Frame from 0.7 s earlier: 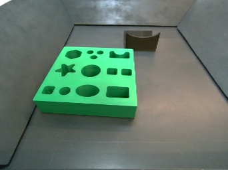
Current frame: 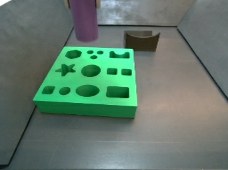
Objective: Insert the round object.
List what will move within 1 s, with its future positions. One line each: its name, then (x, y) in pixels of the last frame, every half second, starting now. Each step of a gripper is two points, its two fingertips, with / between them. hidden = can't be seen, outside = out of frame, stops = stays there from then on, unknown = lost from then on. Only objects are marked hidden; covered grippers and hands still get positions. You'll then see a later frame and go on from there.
purple cylinder: (85, 15) (92, 36) (86, 50)
robot gripper: (68, 8)/(98, 7) (79, 33)/(105, 33) (74, 47)/(98, 48)

